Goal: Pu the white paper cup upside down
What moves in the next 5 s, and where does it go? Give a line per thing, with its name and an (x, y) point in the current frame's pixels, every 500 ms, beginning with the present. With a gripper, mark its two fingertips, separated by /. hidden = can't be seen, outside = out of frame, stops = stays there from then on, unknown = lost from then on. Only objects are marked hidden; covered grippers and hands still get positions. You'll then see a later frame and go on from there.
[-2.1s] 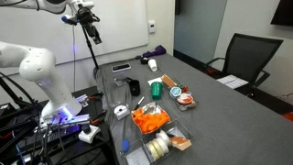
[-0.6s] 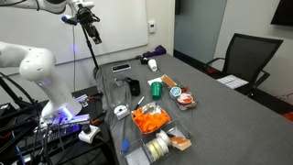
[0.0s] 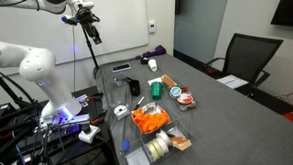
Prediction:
gripper: (98, 43)/(101, 42) (102, 50)/(106, 47) (114, 53)/(120, 47) (124, 54)/(132, 48) (130, 52)/(139, 46) (131, 51)/(140, 46) (139, 53)/(148, 49) (145, 56)/(153, 53) (145, 56)/(153, 53) (147, 62)/(155, 59) (150, 68)/(158, 67)

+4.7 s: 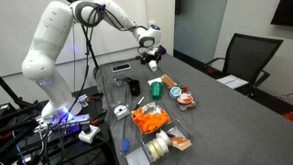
gripper: (148, 66)/(157, 63) (150, 68)/(158, 66) (150, 68)/(158, 67) (150, 69)/(158, 68) (149, 70)/(157, 68) (148, 69)/(156, 67) (148, 69)/(155, 67) (149, 70)/(154, 69) (149, 70)/(155, 69) (151, 65)/(157, 64) (155, 64)/(160, 62)

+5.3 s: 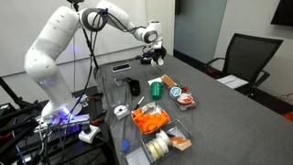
white paper cup: (157, 61) (159, 65) (158, 66) (159, 64) (159, 62) (160, 61) (160, 61) (161, 61) (162, 63) (163, 65) (162, 66)
gripper: (158, 64)/(162, 61) (161, 65)/(164, 62) (161, 67)/(162, 62) (161, 66)/(160, 61) (162, 61)/(159, 57) (163, 58)/(160, 54) (164, 58)/(160, 54) (164, 58)/(161, 54) (166, 61)/(163, 58) (167, 62)/(163, 58) (166, 64)/(162, 61)

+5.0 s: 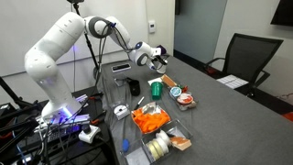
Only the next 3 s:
gripper: (166, 64)/(162, 61) (166, 67)/(161, 63) (164, 67)/(159, 64) (160, 66)/(154, 62) (159, 64)/(154, 60) (162, 62)/(157, 58) (162, 59)/(156, 55)

